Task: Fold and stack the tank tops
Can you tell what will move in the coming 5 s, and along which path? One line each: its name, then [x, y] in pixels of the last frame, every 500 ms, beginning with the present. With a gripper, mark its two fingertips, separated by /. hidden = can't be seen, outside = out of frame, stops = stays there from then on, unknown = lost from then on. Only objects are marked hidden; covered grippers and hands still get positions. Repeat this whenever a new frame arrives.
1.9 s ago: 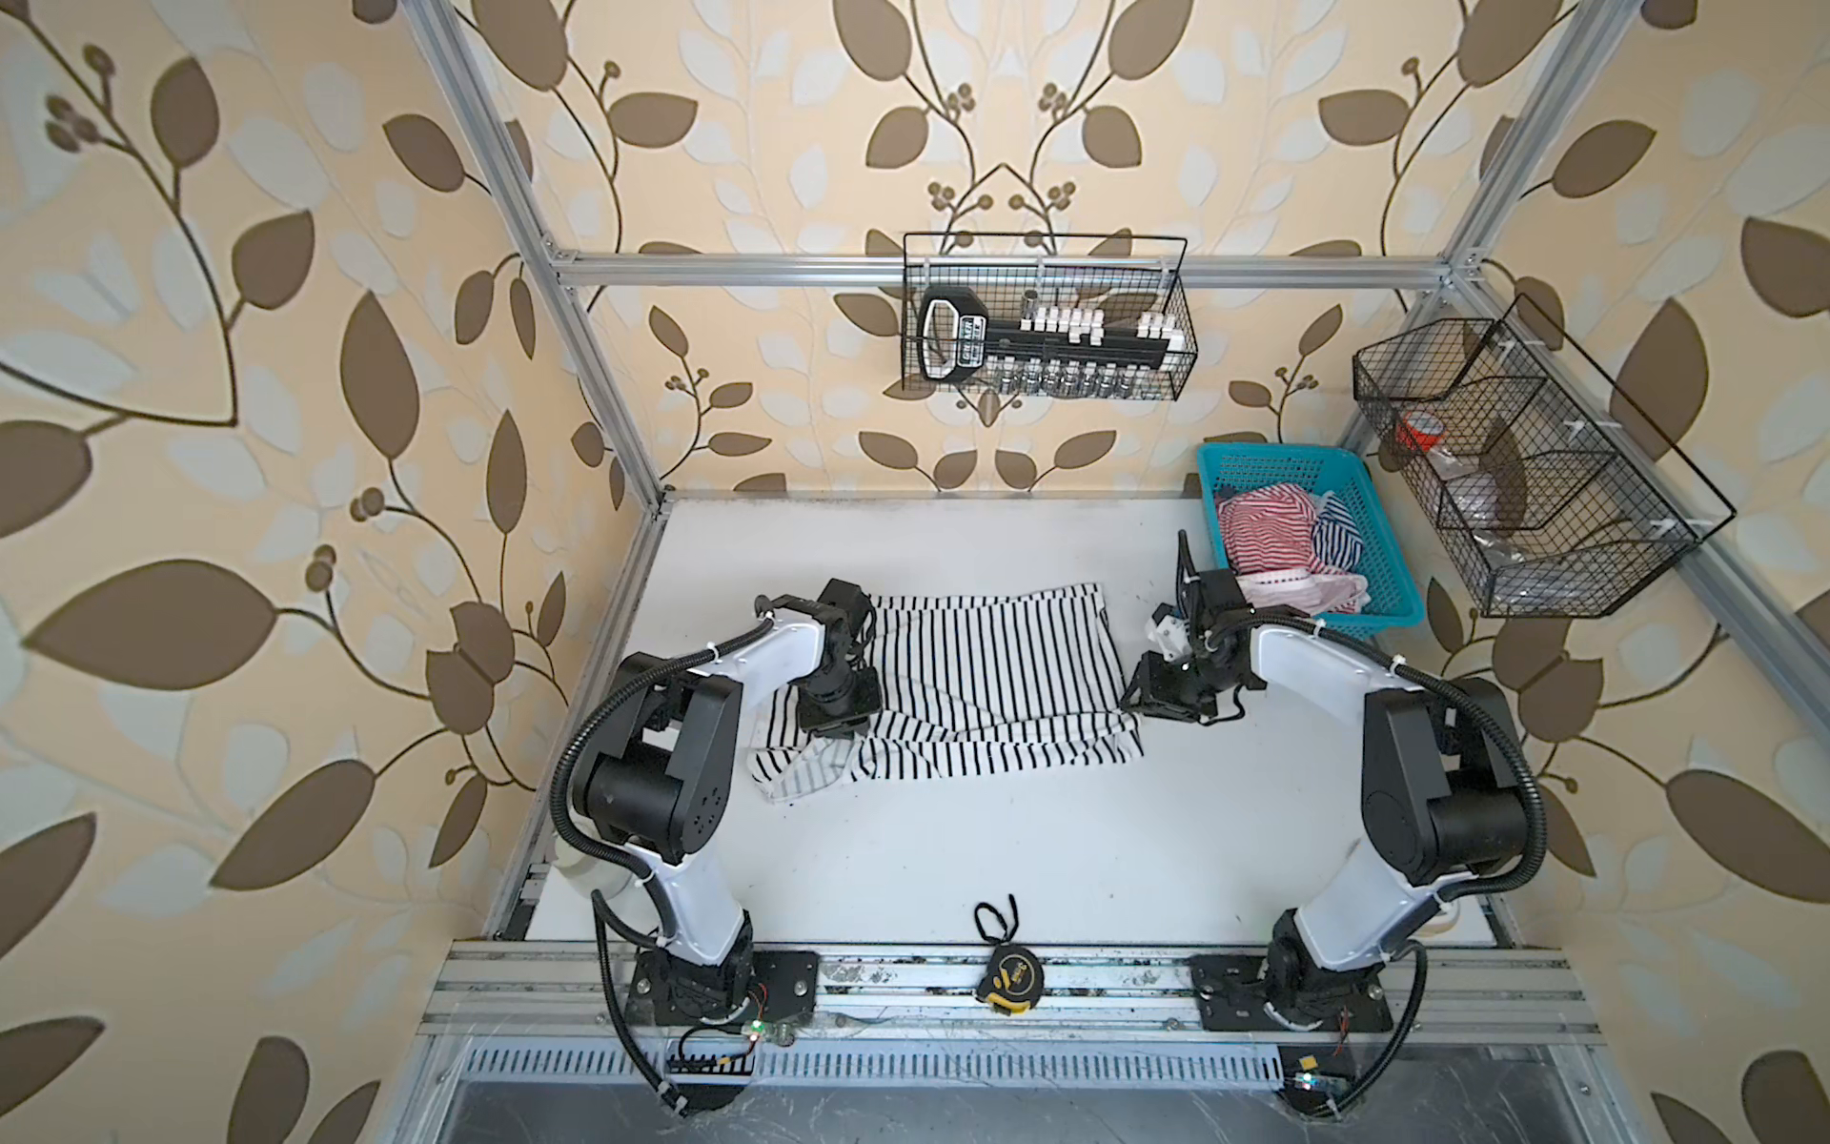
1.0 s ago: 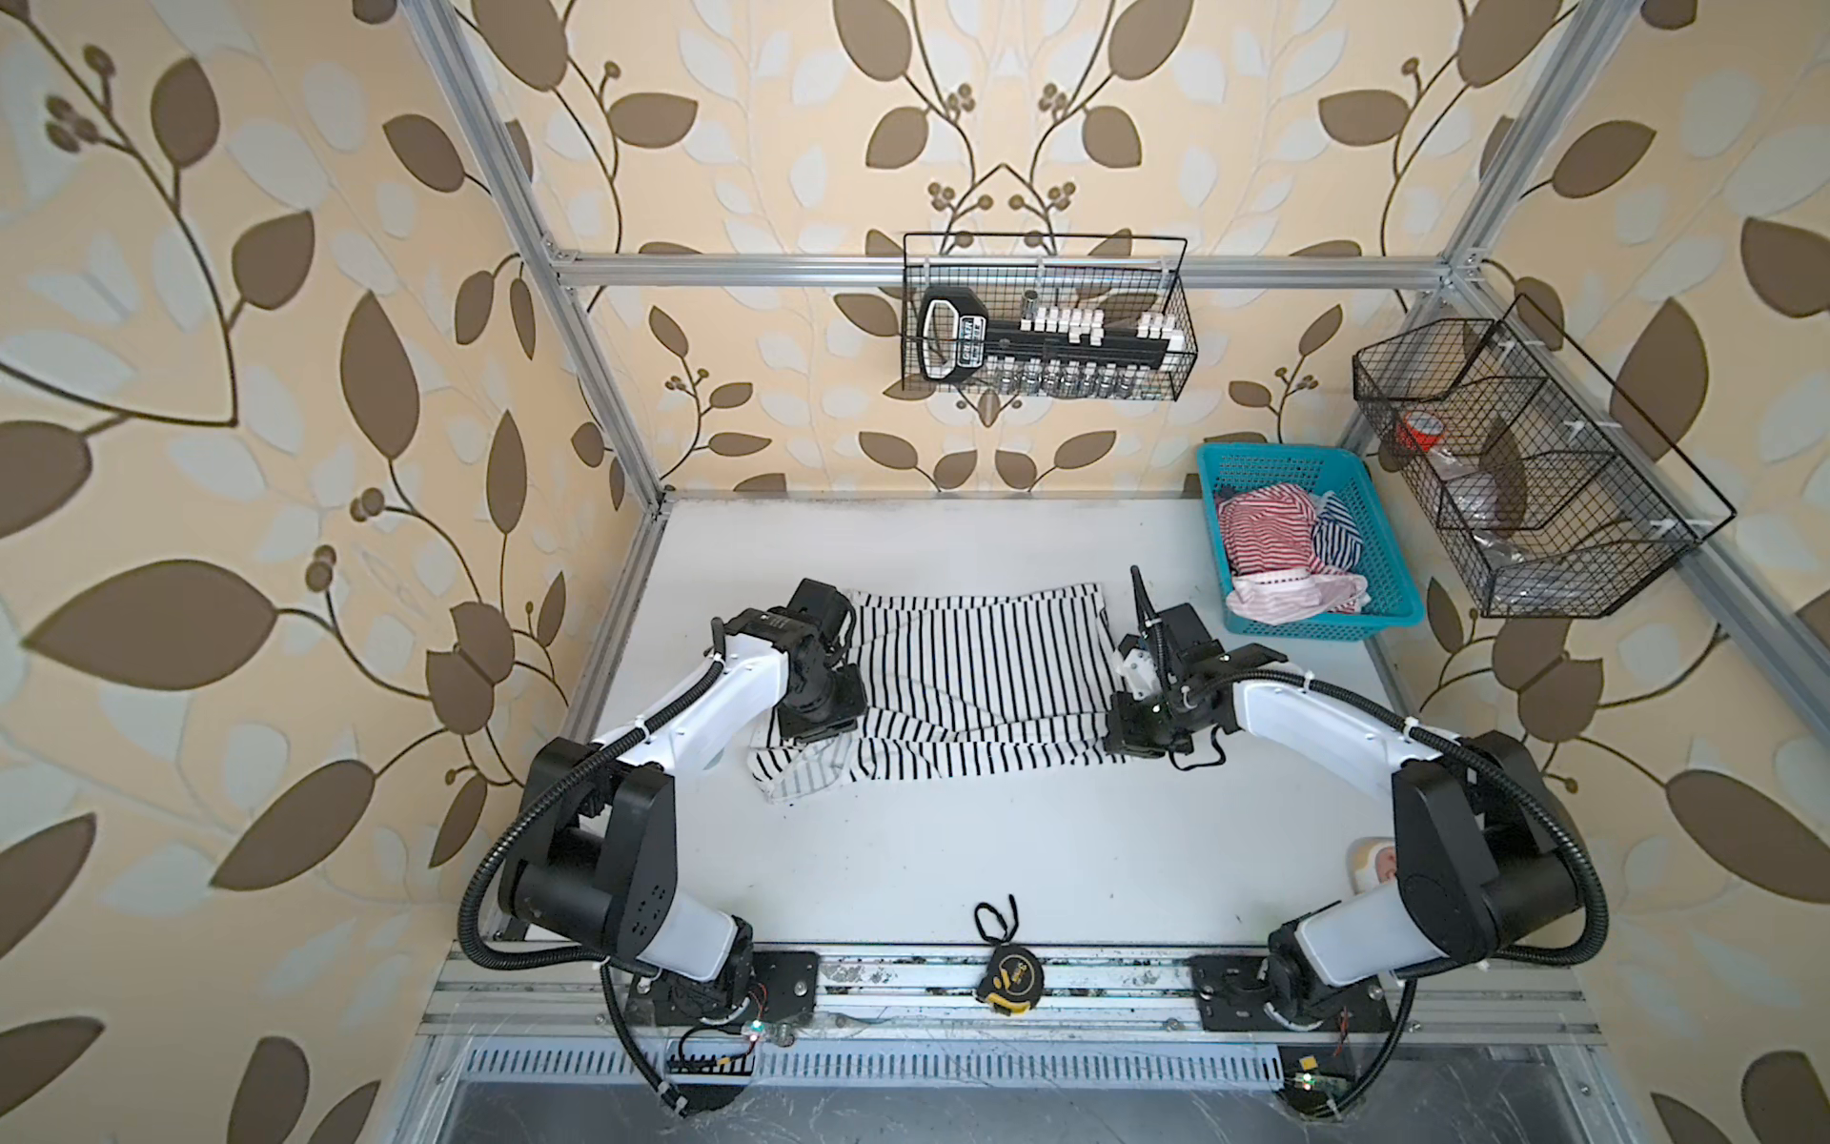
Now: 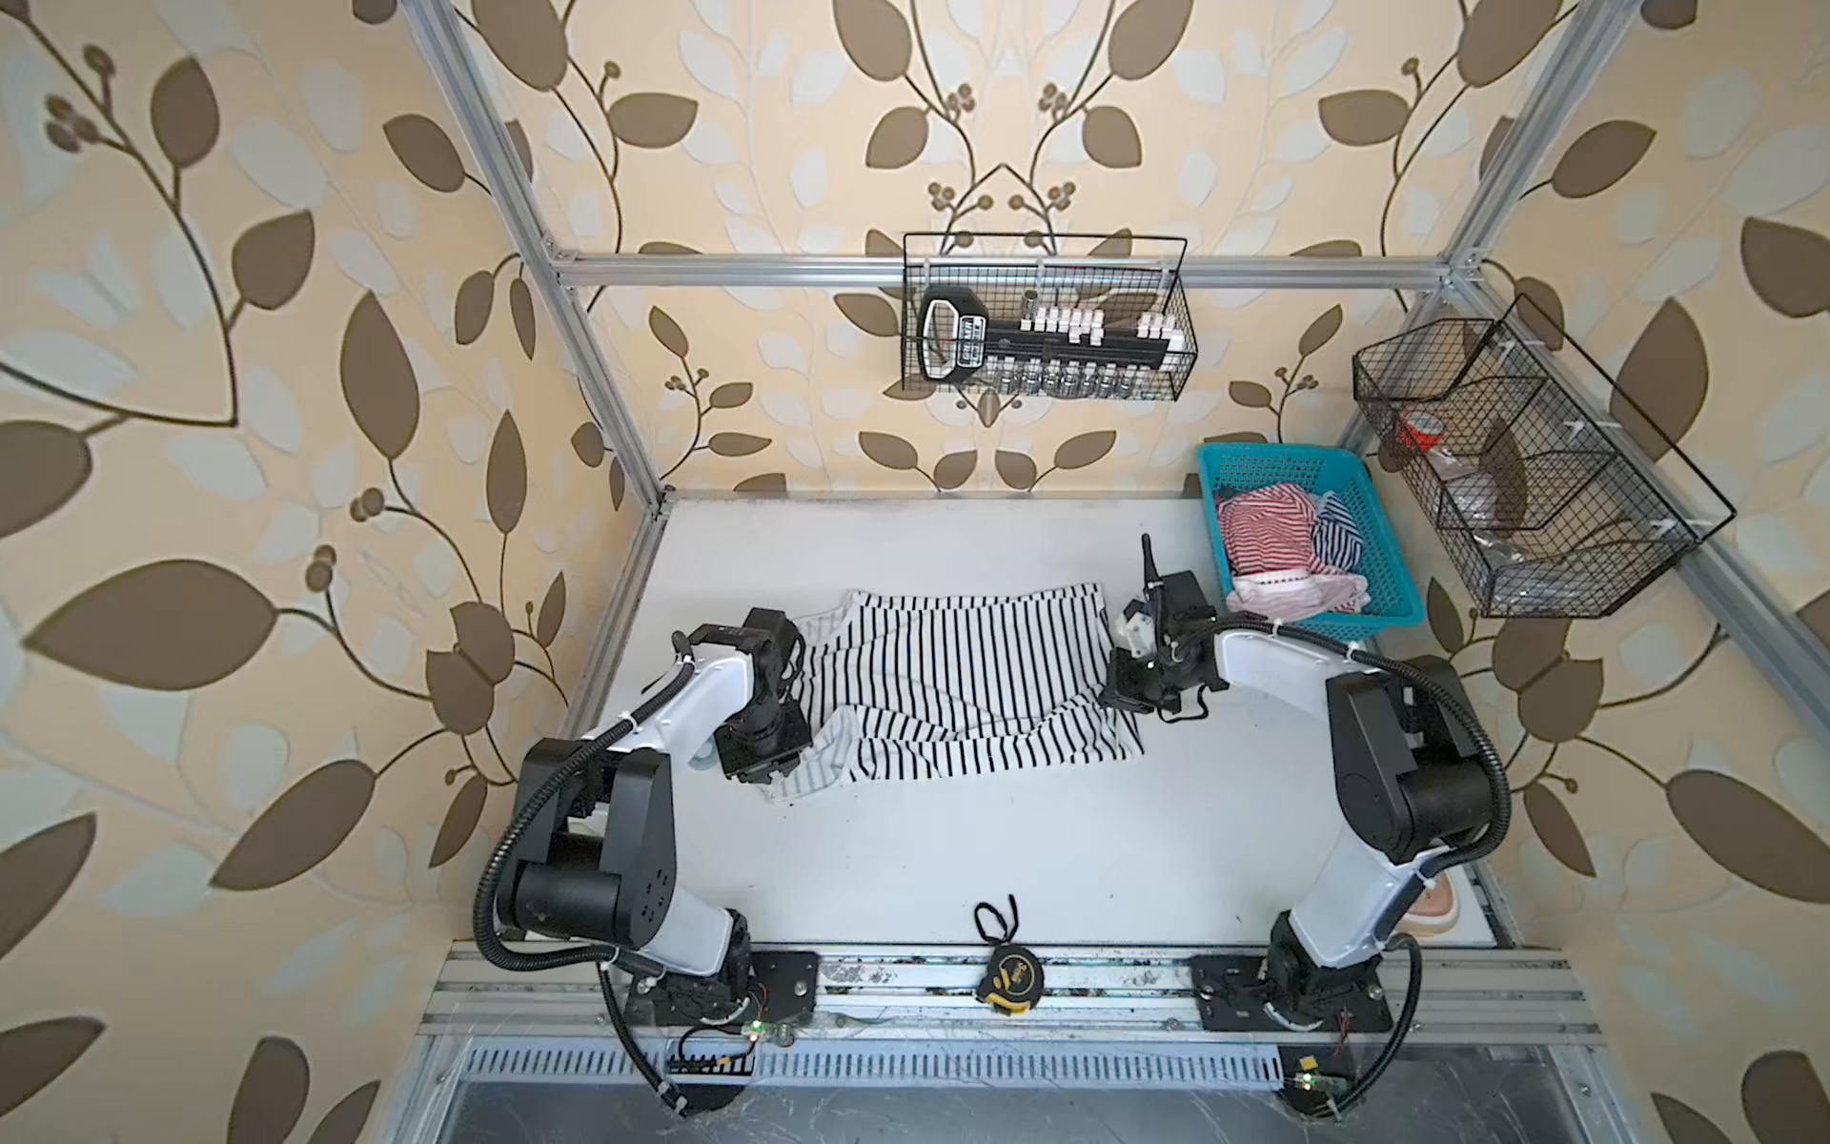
robot's left gripper: [771, 780]/[785, 775] [765, 788]/[798, 777] [769, 787]/[784, 784] [762, 751]/[762, 751] [754, 729]/[754, 729] [737, 707]/[762, 703] [761, 672]/[781, 667] [860, 717]/[862, 716] [882, 732]/[883, 731] stops
robot's right gripper: [1100, 700]/[1101, 700] [1099, 697]/[1100, 698] [1099, 697]/[1100, 697] [1101, 700]/[1102, 700] [1108, 707]/[1108, 707] [1107, 702]/[1120, 706] [1117, 726]/[1129, 727] [1117, 760]/[1135, 761] [1113, 749]/[1129, 750] [1123, 750]/[1124, 750] [1146, 737]/[1147, 737]

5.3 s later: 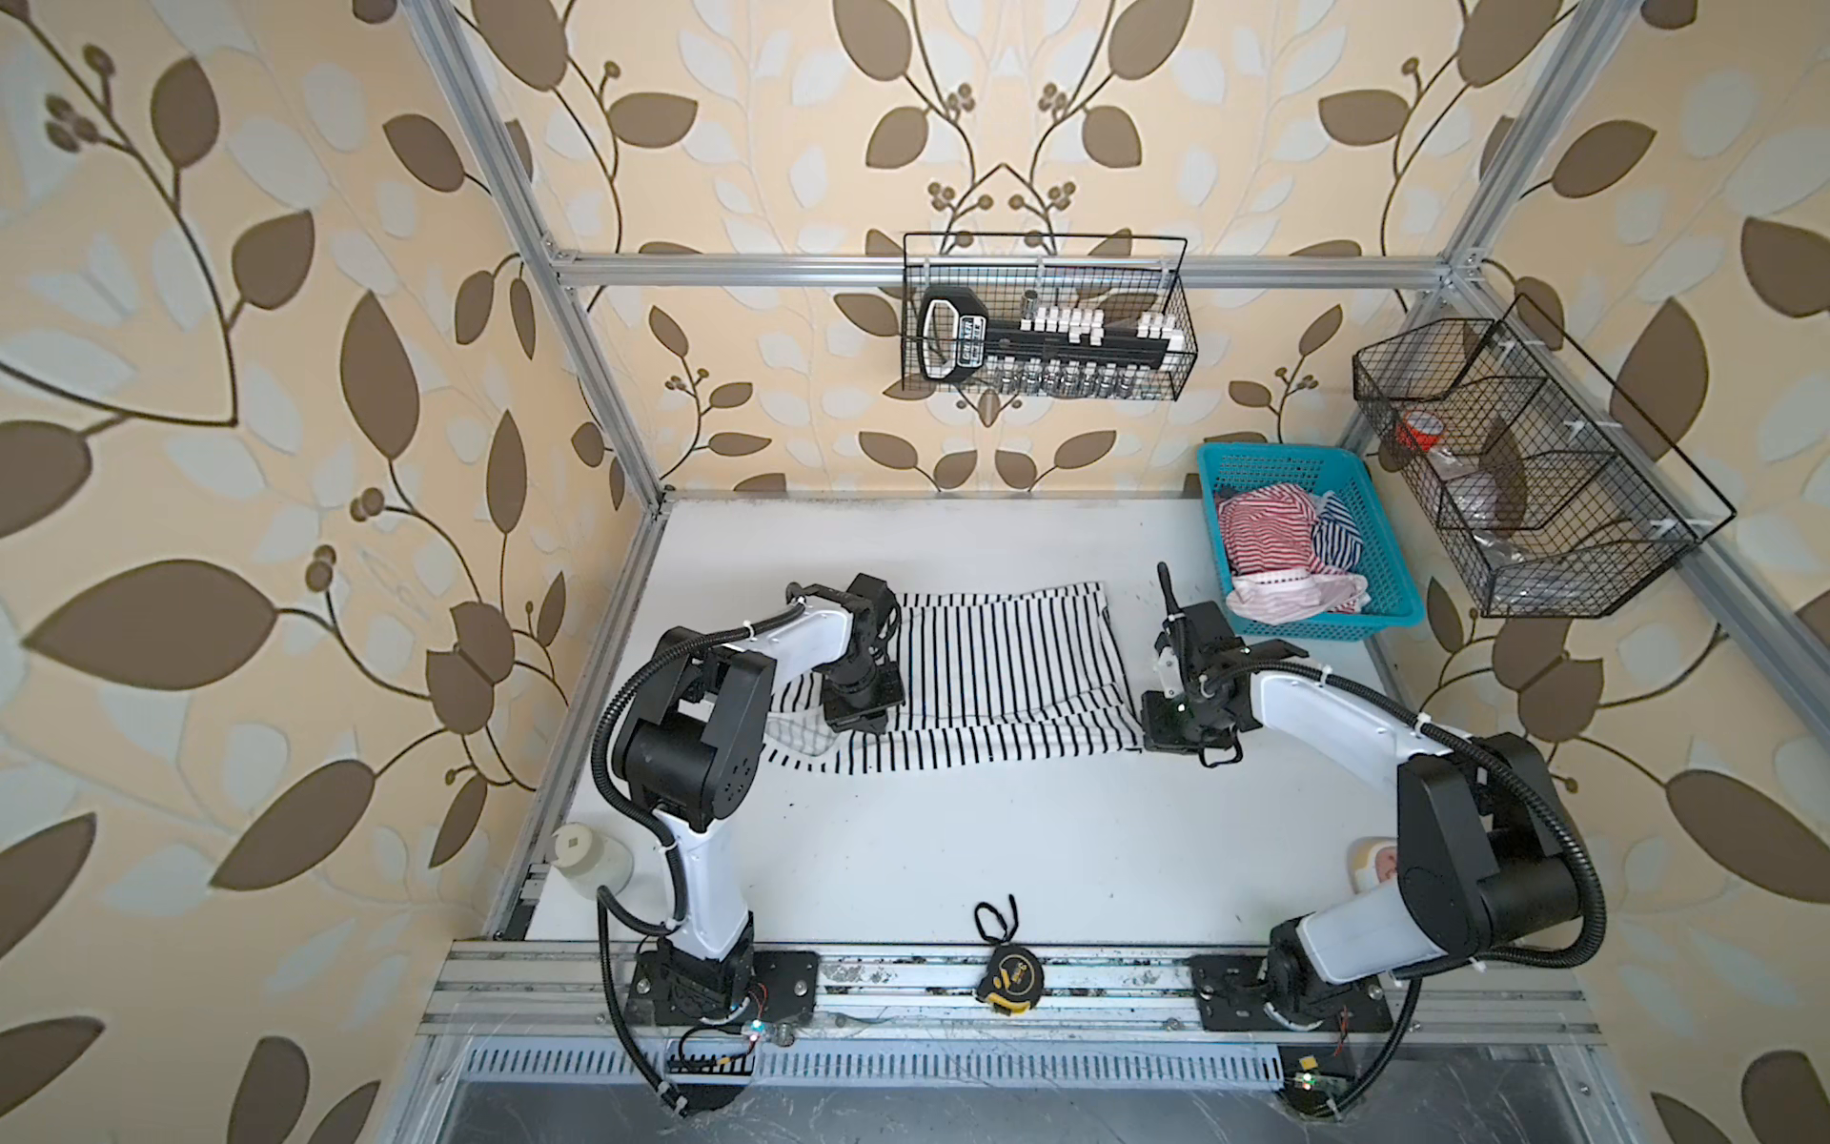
robot's left gripper: [883, 732]/[883, 732] [885, 734]/[885, 734] [884, 734]/[884, 734] [878, 748]/[888, 746] [866, 627]/[892, 623] [835, 620]/[858, 614] [850, 615]/[871, 609] [852, 604]/[871, 598] stops
robot's right gripper: [1153, 743]/[1153, 743] [1115, 723]/[1142, 722] [1082, 732]/[1098, 732] [1095, 749]/[1110, 749] [1103, 656]/[1128, 660] [1102, 602]/[1126, 610] [1093, 588]/[1116, 596] [1091, 585]/[1109, 592] [1091, 589]/[1107, 595] [1099, 594]/[1100, 594] [1106, 596]/[1106, 597]

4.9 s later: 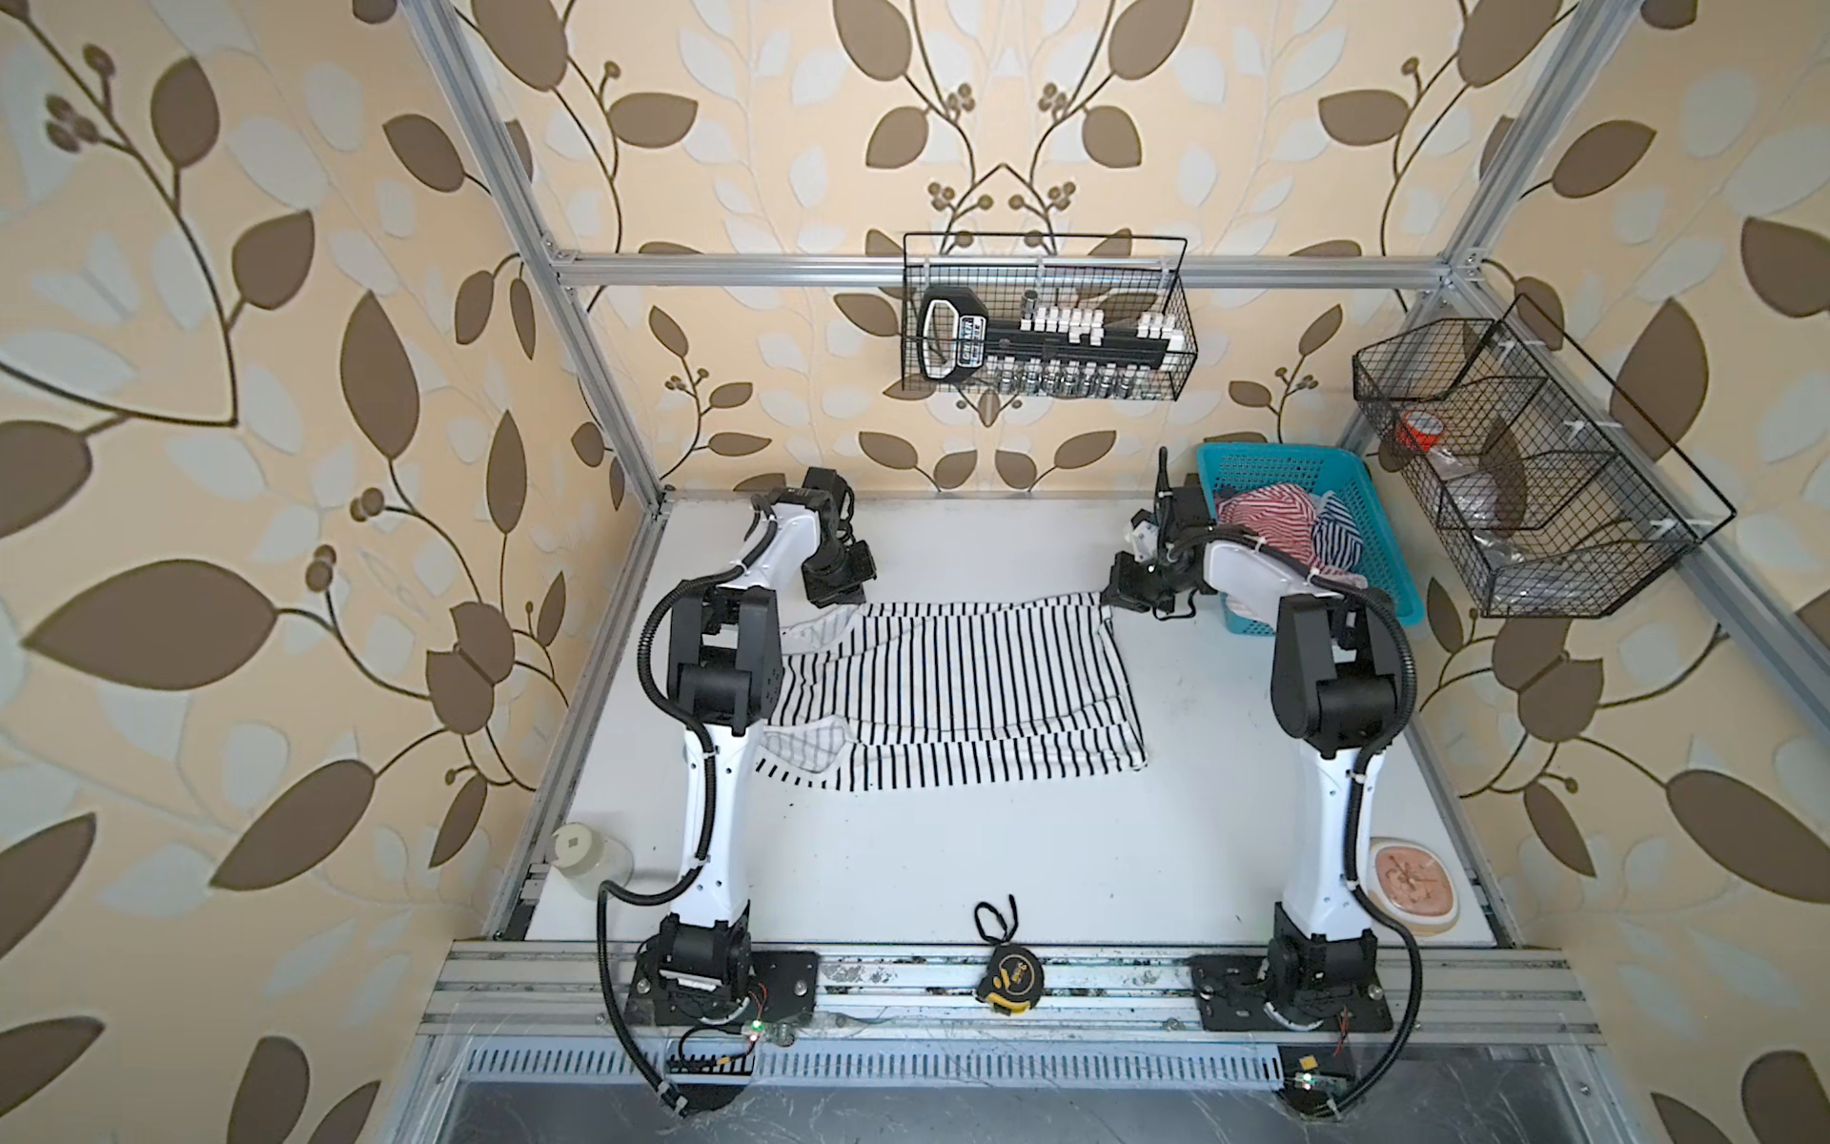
robot's left gripper: [865, 594]/[865, 594] [855, 612]/[855, 612] [850, 627]/[850, 627] [842, 654]/[842, 654] [838, 688]/[838, 688] [820, 687]/[843, 680] [840, 644]/[849, 641] [837, 668]/[842, 666] [850, 642]/[854, 640] [904, 586]/[904, 586] [984, 568]/[984, 568]
robot's right gripper: [1103, 597]/[1104, 597] [1111, 603]/[1112, 603] [1116, 626]/[1117, 626] [1125, 669]/[1125, 669] [1127, 697]/[1128, 697] [1133, 683]/[1154, 687] [1072, 639]/[1072, 639] [1106, 687]/[1107, 687] [1110, 720]/[1111, 720] [1083, 771]/[1088, 771] [1033, 818]/[1042, 818]

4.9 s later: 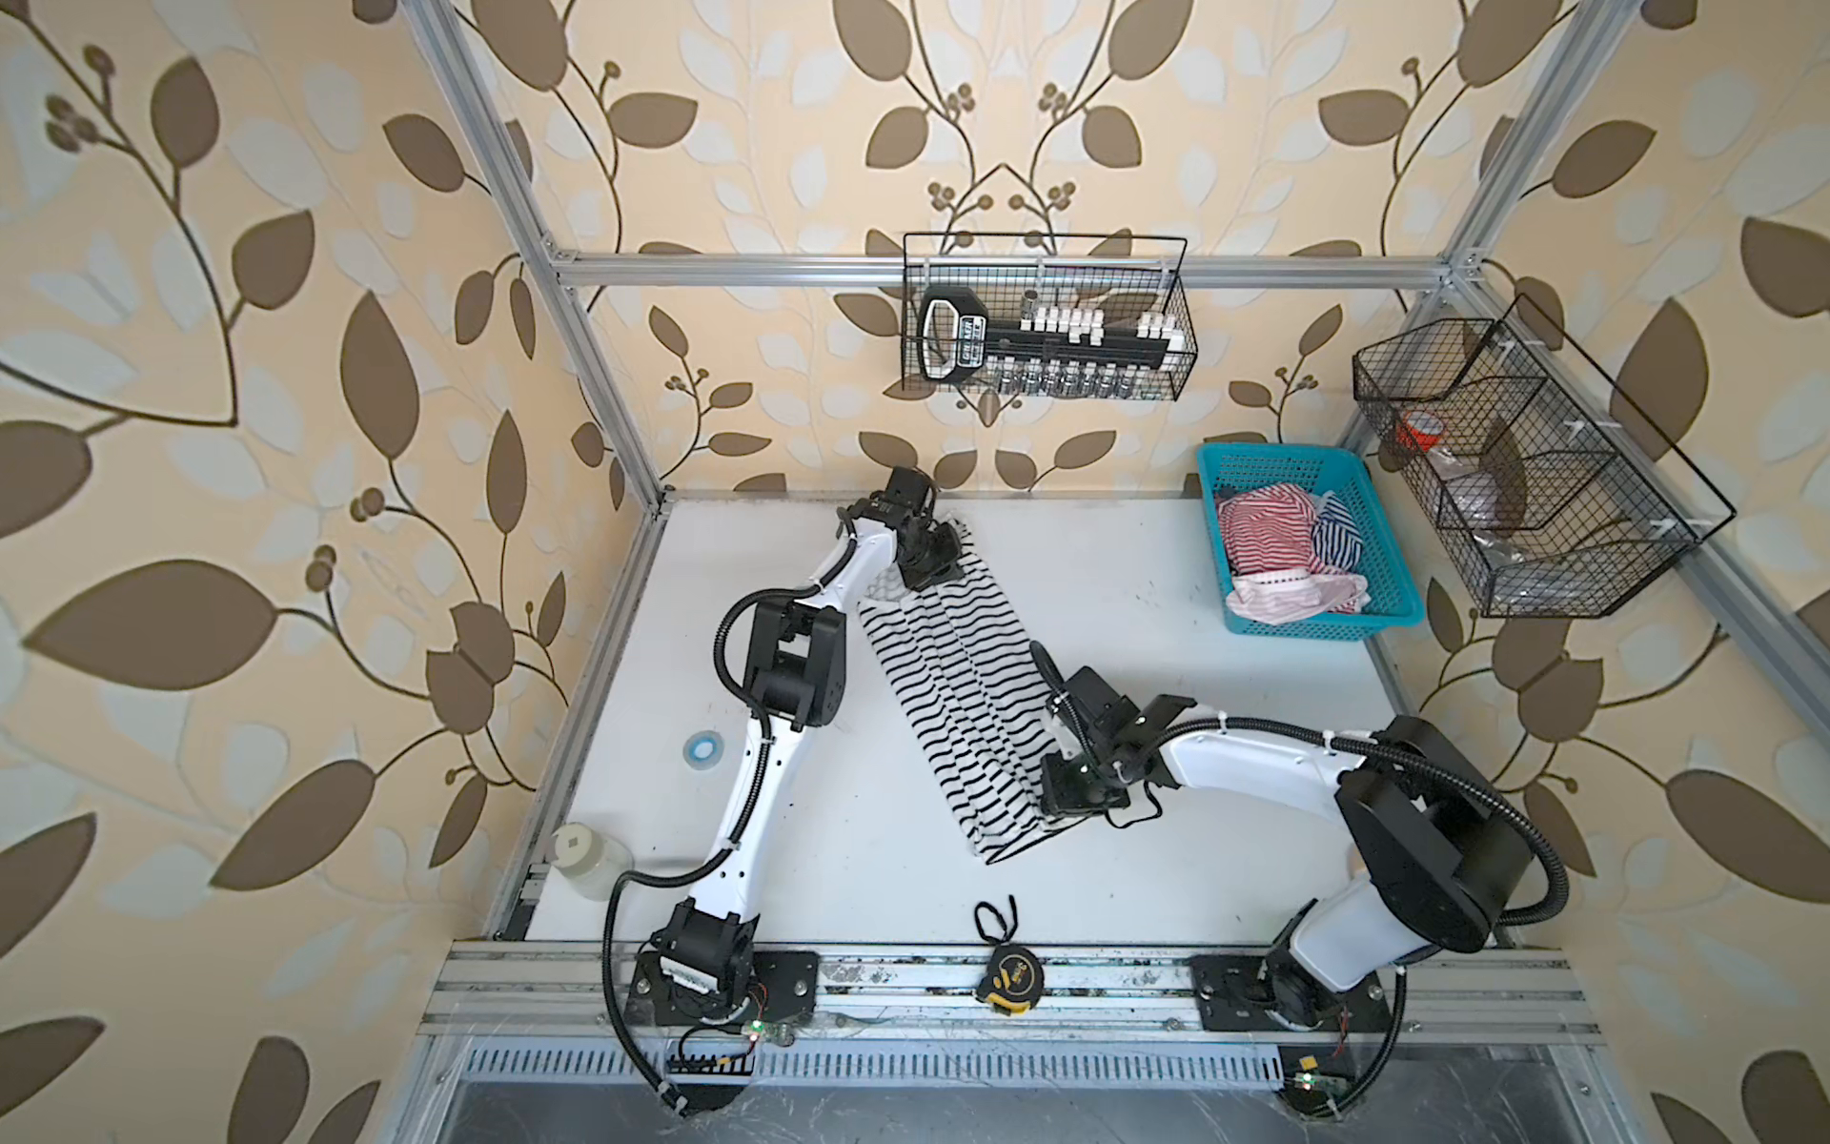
robot's left gripper: [969, 567]/[969, 567] [1023, 576]/[1023, 576] [1011, 575]/[1032, 565] [952, 567]/[987, 557] [846, 775]/[887, 766] [873, 835]/[914, 824] [891, 842]/[931, 830] [908, 850]/[932, 842] [916, 855]/[916, 855] [927, 813]/[927, 813] [933, 772]/[933, 772]
robot's right gripper: [1043, 810]/[1052, 810] [991, 840]/[1002, 840] [992, 842]/[1013, 840] [1056, 783]/[1076, 783] [1078, 828]/[1104, 829] [1053, 831]/[1081, 832] [1054, 848]/[1072, 848] [1059, 855]/[1065, 855] [1064, 851]/[1064, 851] [1071, 820]/[1071, 820] [1062, 765]/[1063, 765]

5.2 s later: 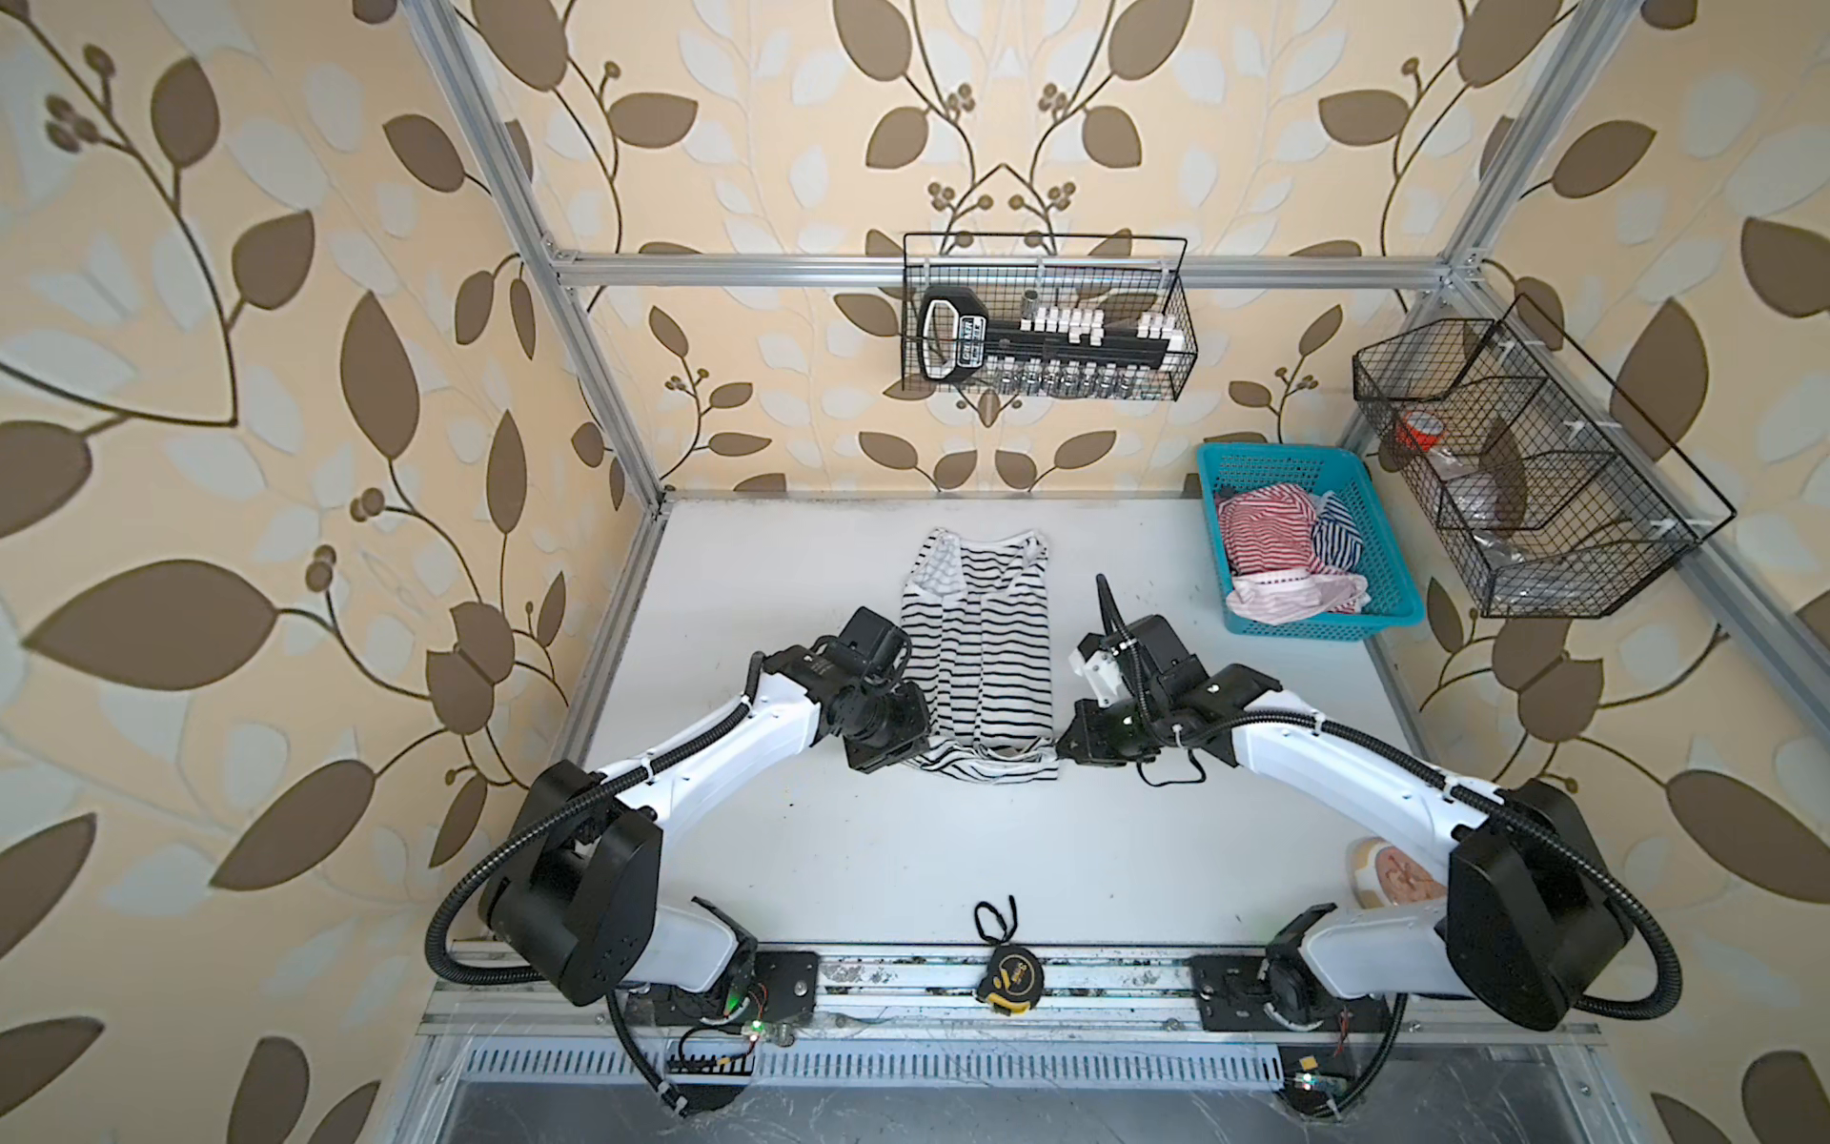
robot's left gripper: [926, 747]/[926, 747] [923, 703]/[923, 703] [921, 669]/[921, 669] [924, 645]/[924, 645] [915, 645]/[928, 637] [911, 617]/[933, 604] [884, 632]/[897, 625] [866, 686]/[894, 672] [878, 689]/[906, 674] [898, 633]/[925, 619] [903, 626]/[927, 614]
robot's right gripper: [1058, 749]/[1058, 749] [1045, 706]/[1045, 706] [1043, 677]/[1043, 677] [1041, 665]/[1042, 666] [1039, 661]/[1040, 661] [1037, 647]/[1051, 652] [1024, 648]/[1031, 650] [1031, 735]/[1056, 739] [1040, 706]/[1067, 713] [1041, 648]/[1064, 657] [1035, 654]/[1051, 662]

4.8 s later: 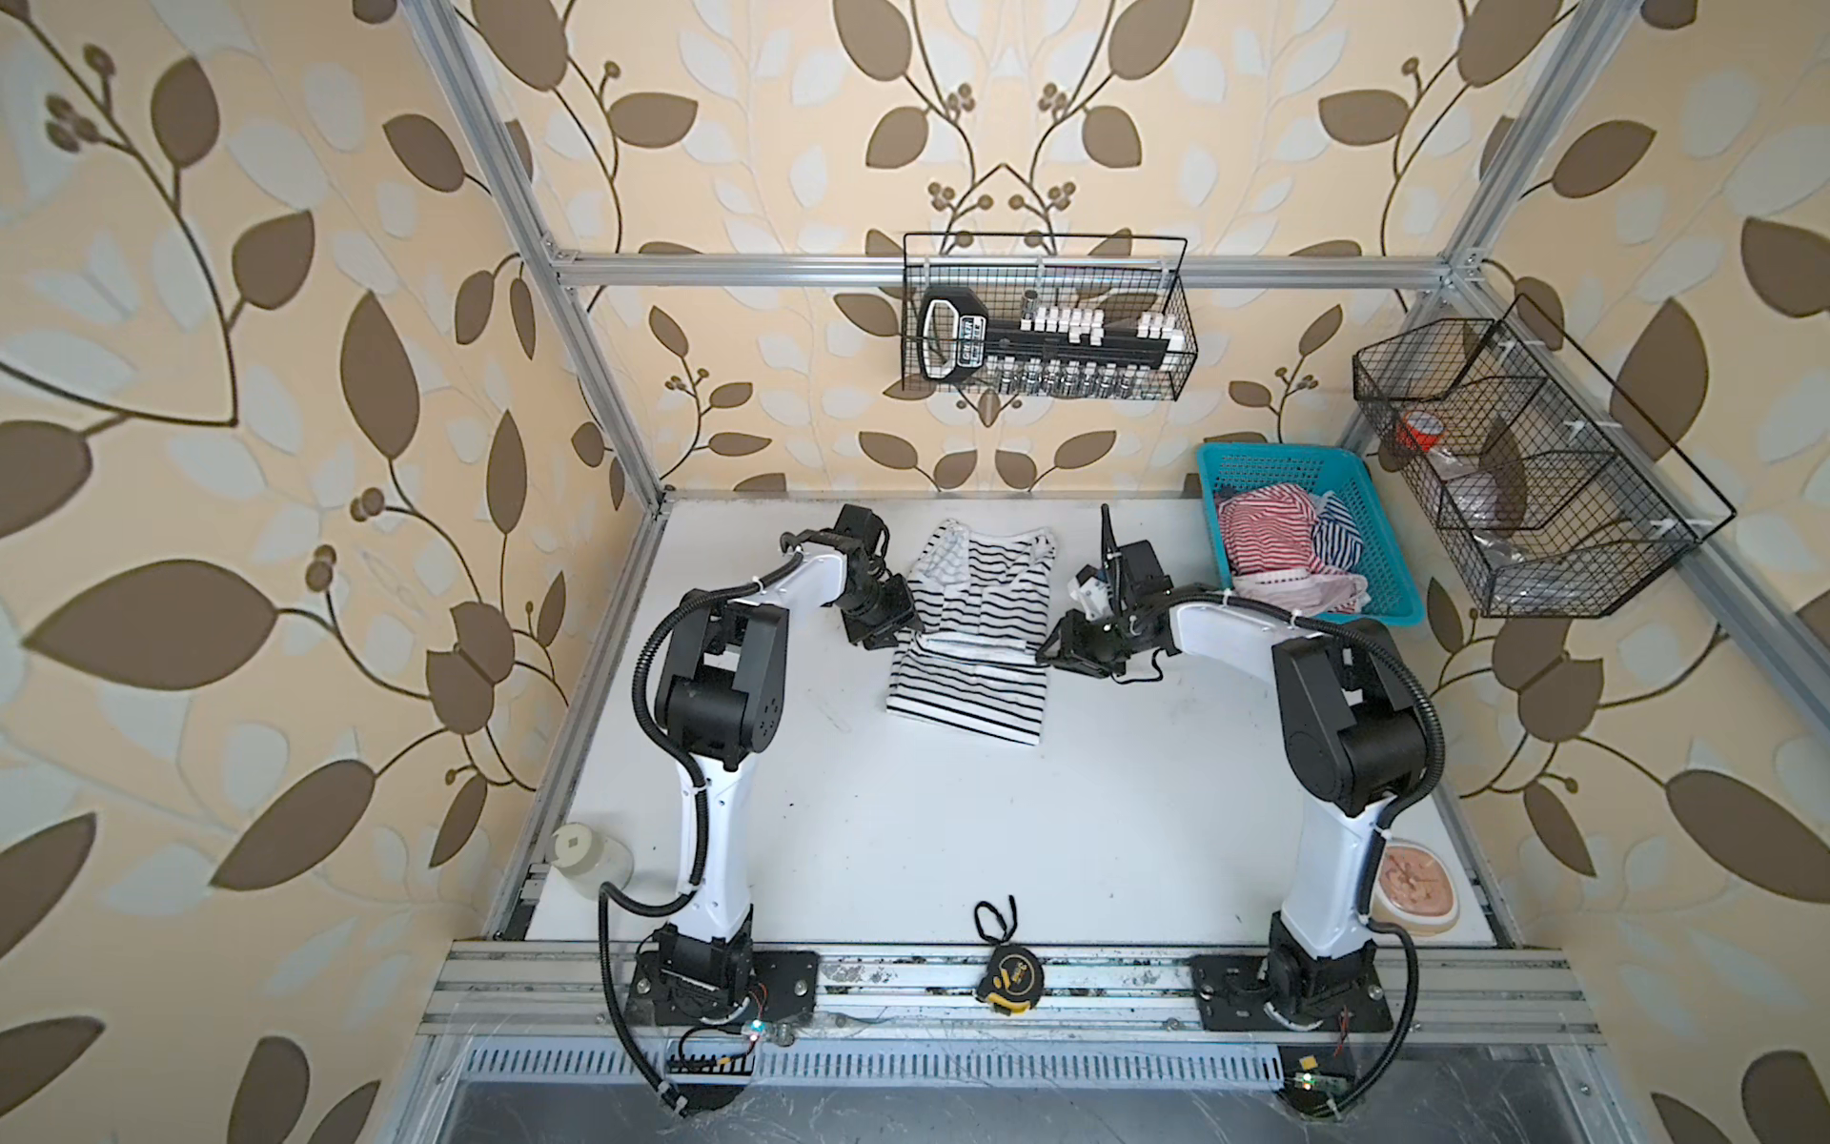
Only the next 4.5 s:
robot's left gripper: [901, 637]/[925, 625] [907, 627]/[930, 616] [923, 631]/[936, 625] [931, 625]/[931, 625] [918, 603]/[918, 603] [893, 609]/[918, 595] [850, 635]/[880, 620] [866, 671]/[896, 655] [879, 676]/[903, 663] [887, 688]/[900, 682]
robot's right gripper: [1037, 656]/[1054, 663] [1031, 641]/[1042, 645] [1023, 646]/[1039, 652] [1029, 650]/[1029, 650] [1023, 640]/[1023, 640] [1018, 641]/[1033, 646] [1010, 711]/[1035, 716] [1003, 718]/[1027, 726] [1000, 727]/[1016, 733] [1008, 730]/[1009, 730]

